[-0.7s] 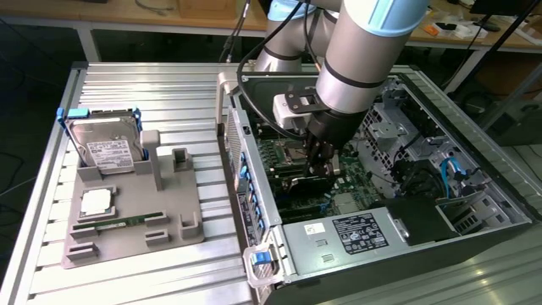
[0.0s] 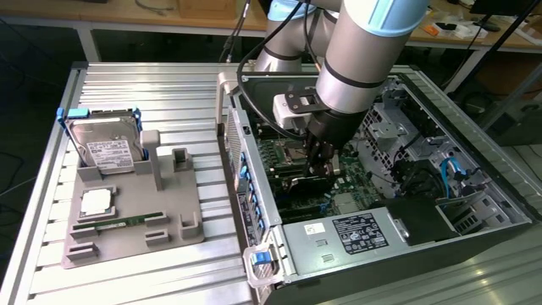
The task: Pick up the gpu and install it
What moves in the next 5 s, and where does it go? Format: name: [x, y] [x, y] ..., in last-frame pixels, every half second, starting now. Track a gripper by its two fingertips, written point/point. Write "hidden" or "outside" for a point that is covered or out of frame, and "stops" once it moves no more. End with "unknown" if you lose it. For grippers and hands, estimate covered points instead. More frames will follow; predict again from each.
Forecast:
gripper: [310, 172]/[310, 172] [309, 172]/[310, 172] [304, 173]/[304, 173] [301, 173]/[301, 173] [296, 174]/[296, 174] [290, 175]/[290, 175] [284, 175]/[284, 176] [280, 176]/[280, 177] stops

